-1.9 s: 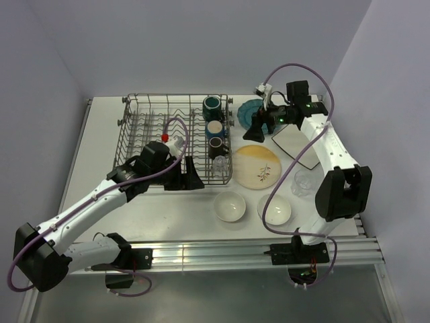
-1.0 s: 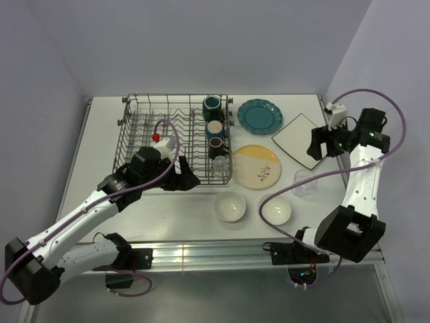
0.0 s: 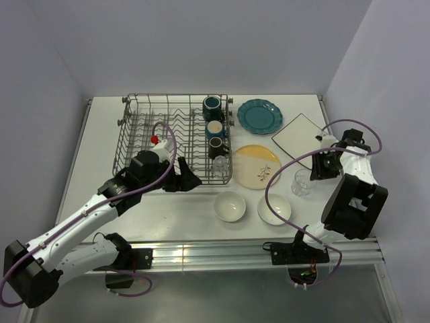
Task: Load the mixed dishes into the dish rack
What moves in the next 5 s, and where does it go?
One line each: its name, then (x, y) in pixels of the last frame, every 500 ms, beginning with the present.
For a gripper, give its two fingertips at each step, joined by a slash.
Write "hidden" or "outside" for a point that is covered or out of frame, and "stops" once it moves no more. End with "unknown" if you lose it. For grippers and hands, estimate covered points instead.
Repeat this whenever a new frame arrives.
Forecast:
large clear drinking glass: (303, 182) (301, 157) (279, 131) (239, 113) (219, 121) (213, 123) (208, 125) (200, 125) (184, 130) (188, 146) (193, 158)
robot's left gripper: (185, 181)/(200, 181) (193, 175)/(207, 173) (201, 138)/(206, 127) (215, 123)/(210, 111) (213, 126)/(204, 113) (212, 127)/(204, 116) (209, 128)/(202, 117) (199, 126)/(194, 116) (178, 131)/(188, 124) (179, 145)/(196, 144) (184, 152)/(202, 153)
robot's right gripper: (311, 179)/(317, 179) (313, 176)/(313, 175) (287, 123)/(288, 122) (247, 101)/(248, 100) (228, 110)/(229, 109) (219, 112)/(220, 111) (216, 116)/(218, 112) (216, 127)/(224, 108) (236, 130)/(249, 110) (245, 133)/(260, 115) (248, 132)/(264, 115)

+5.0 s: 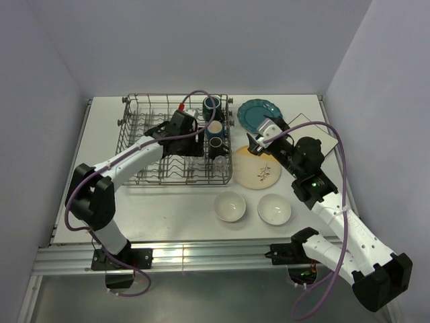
large clear drinking glass: (193, 159) (196, 165) stops
beige bowl with white interior: (230, 207) (230, 207) (230, 207) (230, 207) (230, 207) (230, 207) (230, 207) (230, 207) (230, 207) (233, 208) (235, 214)
robot's left gripper: (185, 152)/(202, 153) (189, 161)/(206, 163) (189, 161)/(206, 164) (187, 164)/(205, 167) (186, 162)/(207, 165) (173, 143)/(197, 143) (156, 173)/(173, 169) (167, 183)/(180, 177) (171, 183)/(184, 178) (171, 186)/(184, 181) (175, 188)/(187, 183)
robot's right gripper: (248, 132)/(264, 115) (249, 133)/(265, 116) (249, 133)/(265, 116) (249, 134)/(265, 117) (248, 136)/(266, 117) (240, 172)/(248, 146) (239, 193)/(244, 181) (240, 200)/(246, 189) (237, 199)/(242, 192) (238, 198)/(238, 197) (237, 202)/(237, 201)

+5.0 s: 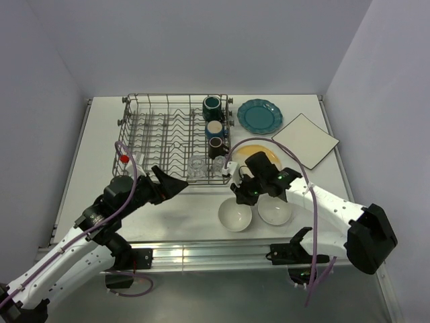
beige bowl with white interior: (235, 215) (227, 207) (216, 189) (214, 166) (214, 155) (215, 151) (215, 148) (215, 147) (214, 149) (218, 159) (218, 165)
robot's left gripper: (174, 188)/(187, 183) (176, 183)/(187, 178) (174, 172)/(187, 169) (176, 159)/(193, 157) (178, 146)/(197, 145) (173, 141)/(193, 150) (178, 143)/(191, 171) (184, 142)/(188, 170) (197, 150)/(193, 176) (203, 158)/(199, 181) (210, 163)/(207, 187)
robot's right gripper: (237, 202)/(237, 200) (227, 193)/(227, 192) (218, 176)/(218, 175) (219, 154)/(220, 153) (219, 139)/(220, 138) (220, 138)/(221, 137) (220, 138)/(221, 138) (219, 138)/(219, 137) (216, 142)/(216, 141) (220, 150)/(221, 149) (219, 155)/(219, 154)

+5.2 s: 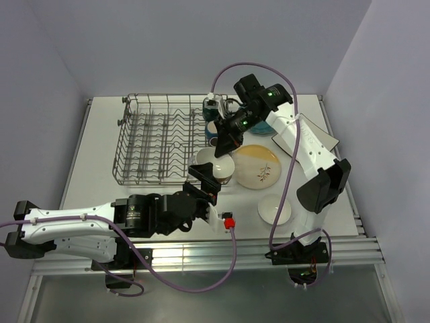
beige bowl with white interior: (215, 166) (211, 170) (210, 174) (208, 178) (207, 179) (208, 180) (208, 179) (209, 176) (207, 179) (203, 176) (191, 152)
robot's left gripper: (212, 164)/(210, 189) (211, 165)/(208, 190) (209, 165)/(204, 190) (210, 165)/(204, 190) (211, 170)/(205, 191) (209, 176)/(204, 192) (210, 175)/(205, 190) (211, 172)/(206, 187) (209, 175)/(205, 190) (204, 172)/(203, 189) (195, 148)/(202, 164)
robot's right gripper: (215, 156)/(215, 155) (211, 160)/(211, 159) (210, 168)/(210, 167) (206, 172)/(206, 171) (206, 174)/(206, 173) (206, 175)/(206, 174) (205, 177)/(206, 175) (207, 176)/(208, 171) (210, 167)/(211, 161) (226, 136)/(228, 130) (232, 137)/(235, 133)

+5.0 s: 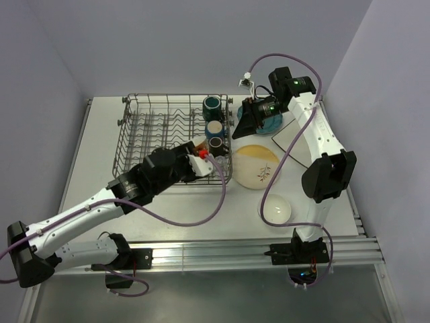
beige bowl with white interior: (190, 150) (159, 116) (152, 111) (146, 106) (152, 107) (154, 111) (154, 114) (154, 116) (153, 118) stops
robot's left gripper: (194, 146)/(201, 162) (160, 112)/(175, 119) (150, 105)/(159, 99) (151, 101)/(154, 92) (158, 102)/(160, 92) (155, 104)/(157, 93) (153, 111)/(154, 100) (154, 109)/(154, 99) (151, 114)/(151, 103) (150, 114)/(150, 101) (151, 117)/(151, 101)
robot's right gripper: (233, 137)/(235, 133) (234, 145)/(237, 142) (234, 149)/(237, 147) (234, 150)/(236, 148) (236, 148)/(238, 147) (237, 148)/(239, 147) (240, 146)/(242, 146) (243, 144)/(245, 144) stops

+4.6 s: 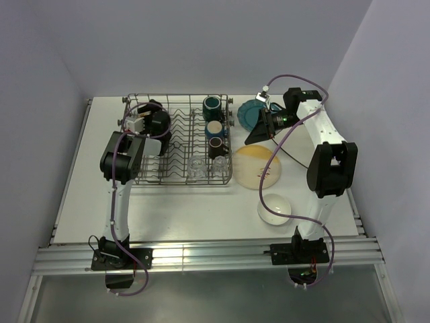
robot's left gripper: (151, 114)/(151, 100) (151, 119)/(151, 102) (154, 122)/(153, 104) (153, 124)/(152, 105) (148, 130)/(147, 110) (144, 128)/(144, 108) (142, 131)/(143, 111) (143, 121)/(149, 102) (130, 119)/(150, 114) (137, 158)/(156, 156) (131, 169)/(150, 166)
robot's right gripper: (245, 143)/(247, 142) (245, 142)/(246, 142) (245, 142)/(246, 142) (245, 142)/(246, 142) (245, 142)/(246, 142) (245, 142)/(246, 142) (244, 142)/(245, 142) (243, 145)/(244, 142) (253, 166)/(251, 150) (275, 199)/(269, 185) (275, 198)/(271, 188)

